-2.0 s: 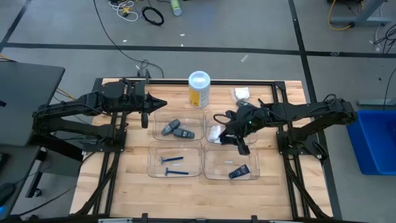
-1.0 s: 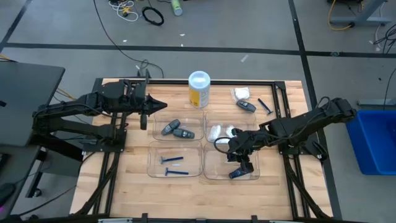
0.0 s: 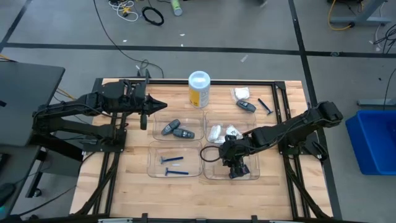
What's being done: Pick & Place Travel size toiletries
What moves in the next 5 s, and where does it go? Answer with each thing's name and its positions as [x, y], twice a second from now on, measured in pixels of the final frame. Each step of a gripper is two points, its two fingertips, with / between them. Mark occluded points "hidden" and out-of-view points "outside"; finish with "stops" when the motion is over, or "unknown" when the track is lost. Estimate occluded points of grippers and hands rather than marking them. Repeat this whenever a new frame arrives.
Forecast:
robot's right gripper: [224, 165]/[223, 159] [224, 166]/[224, 157] [226, 168]/[225, 160] [228, 162]/[227, 158] [229, 160]/[228, 158] [227, 156]/[226, 154] [223, 138]/[223, 138] [228, 119]/[228, 119] [240, 106]/[240, 106] [248, 99]/[248, 98] [254, 95]/[254, 95]

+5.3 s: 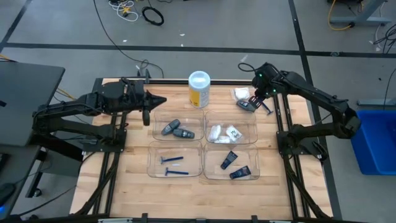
robot's right gripper: [256, 95]/[256, 95] [261, 101]/[261, 101] [265, 103]/[265, 103] [267, 101]/[267, 101] [265, 101]/[265, 101] [260, 98]/[260, 98] [257, 93]/[257, 93] [261, 96]/[262, 95] [259, 100]/[264, 97] stops

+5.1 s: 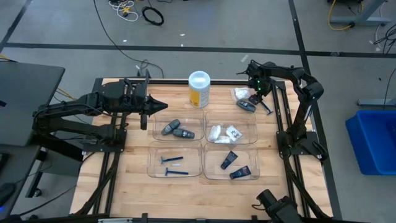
blue disposable razor: [265, 107] [265, 107] [265, 107] [266, 106] [267, 106] [267, 104] [267, 103] [267, 103] [263, 99] [259, 93] [249, 88]
robot's right gripper: [260, 102]/[265, 97] [259, 103]/[264, 97] [260, 102]/[263, 98] [261, 101]/[262, 99] [261, 100]/[262, 98] [261, 98]/[262, 97] [261, 98]/[262, 97] [259, 99]/[260, 98] [256, 95]/[257, 94] [254, 89]/[255, 87] [241, 83]/[242, 82]

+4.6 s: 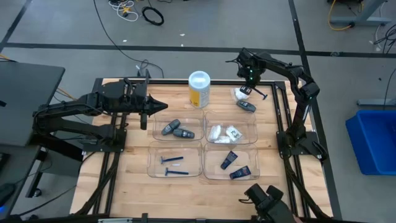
blue disposable razor: [259, 92] [246, 87] [238, 85] hidden hidden hidden [203, 116] [196, 123] [192, 134] [187, 146] [188, 146]
robot's left gripper: [168, 106]/[168, 106] [168, 106]/[168, 106] [168, 106]/[168, 106] [168, 106]/[168, 106] [168, 107]/[168, 107] [168, 107]/[168, 107] [168, 107]/[168, 107] [168, 109]/[168, 109] [167, 113]/[167, 113] stops
robot's right gripper: [251, 88]/[252, 87] [239, 82]/[239, 81] [231, 80]/[231, 78] [226, 82]/[226, 81] [221, 85]/[222, 83] [209, 97]/[209, 95] [198, 111]/[197, 109] [190, 116]/[190, 113] [186, 125]/[186, 123] [184, 140]/[184, 137] [189, 143]/[189, 141]

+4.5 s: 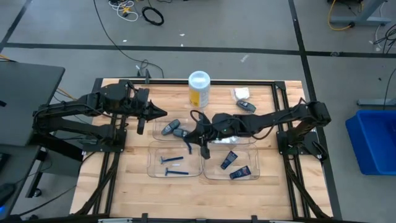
blue disposable razor: [187, 146] [188, 146] [189, 147] [188, 149] [186, 152] [185, 161] [187, 164] stops
robot's left gripper: [167, 114]/[167, 114] [167, 113]/[167, 114] [167, 112]/[167, 112] [167, 112]/[167, 112] [167, 112]/[167, 112] [167, 112]/[167, 112] [167, 112]/[167, 112] [167, 112]/[167, 112] [167, 111]/[167, 112] [167, 109]/[167, 110] [167, 105]/[167, 106]
robot's right gripper: [184, 140]/[184, 137] [189, 143]/[189, 141] [186, 142]/[186, 140] [182, 145]/[182, 143] [181, 147]/[181, 145] [182, 151]/[182, 146] [182, 152]/[183, 146] [186, 147]/[185, 142] [198, 124]/[198, 122] [209, 106]/[210, 105] [223, 96]/[224, 94]

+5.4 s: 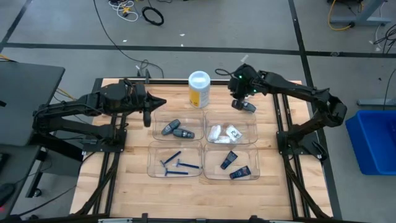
robot's right gripper: [231, 95]/[232, 92] [238, 102]/[238, 94] [238, 107]/[237, 97] [233, 103]/[234, 94] [233, 102]/[233, 97] [239, 98]/[239, 96] [251, 105]/[251, 105] [261, 111]/[261, 111] [259, 113]/[259, 113] [257, 116]/[257, 116] [256, 115]/[256, 115]

